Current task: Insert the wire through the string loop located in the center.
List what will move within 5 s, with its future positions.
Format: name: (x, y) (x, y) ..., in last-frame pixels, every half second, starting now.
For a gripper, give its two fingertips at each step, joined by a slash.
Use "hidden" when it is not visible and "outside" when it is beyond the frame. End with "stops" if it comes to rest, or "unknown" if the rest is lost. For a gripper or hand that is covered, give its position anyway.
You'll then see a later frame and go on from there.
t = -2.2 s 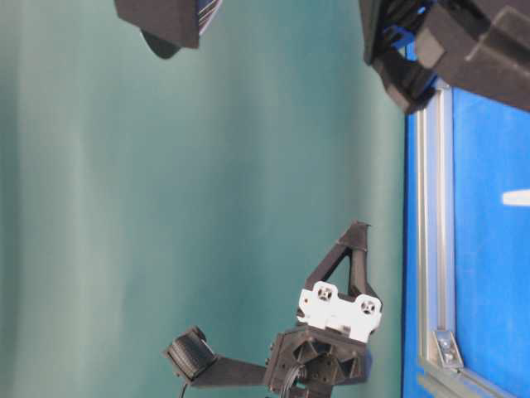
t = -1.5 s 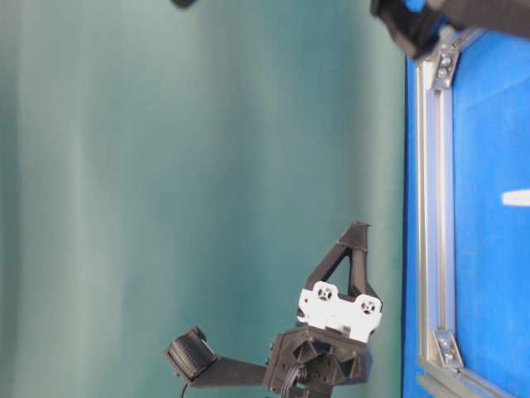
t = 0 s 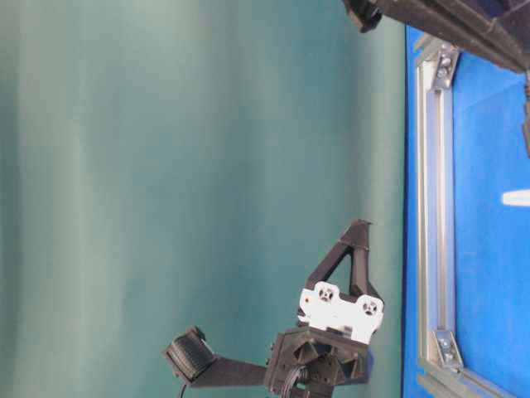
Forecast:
black wire with USB plug: (528, 116) (527, 116) (527, 116) (527, 116) (527, 137) (527, 188) (528, 239) (528, 269) (528, 264) hidden hidden
left gripper: (364, 221)/(360, 221) (364, 221)/(360, 221) (364, 221)/(360, 221) (364, 221)/(360, 221) (367, 224)/(363, 223) (374, 230)/(369, 228) (382, 235)/(375, 233) (410, 247)/(401, 244) (472, 269)/(457, 264) (498, 277)/(485, 264) (516, 281)/(506, 260)
right gripper: (528, 65)/(525, 68) (528, 66)/(523, 69) (528, 66)/(523, 69) (528, 66)/(523, 69) (528, 83)/(524, 86) (528, 125)/(526, 128) (528, 167)/(528, 170) (528, 192)/(528, 196) stops

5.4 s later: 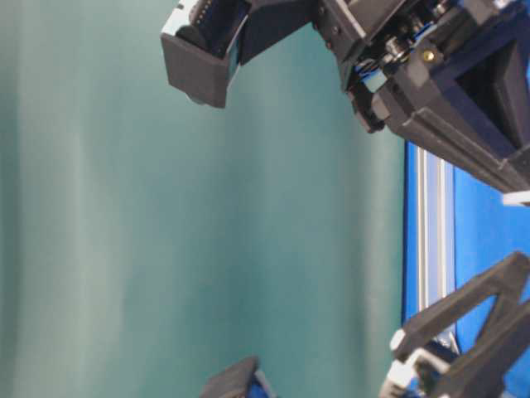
left gripper: (528, 284)/(523, 257) (528, 270)/(528, 247) (528, 269)/(528, 248) (528, 269)/(528, 248) (528, 262)/(528, 257) (528, 260)/(528, 255) outside outside outside outside outside
right gripper: (528, 193)/(528, 197) (528, 193)/(528, 197) (528, 193)/(528, 197) (528, 193)/(528, 197) (528, 193)/(528, 197) (528, 192)/(528, 196) (528, 137)/(507, 172) (528, 104)/(502, 149) (528, 100)/(503, 145) (528, 104)/(500, 148) (528, 114)/(488, 156)

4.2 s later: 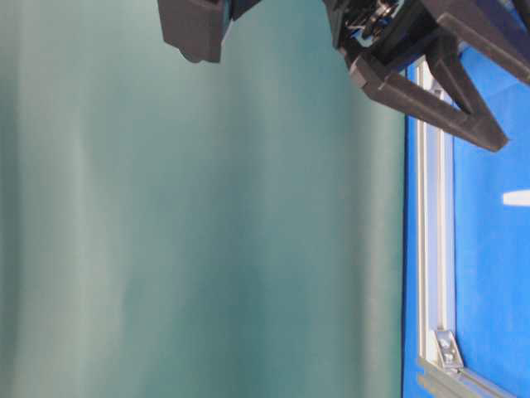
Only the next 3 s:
right gripper: (528, 100)/(503, 145) (528, 107)/(498, 151) (523, 126)/(468, 163) (467, 139)/(411, 172) (435, 141)/(386, 173) stops

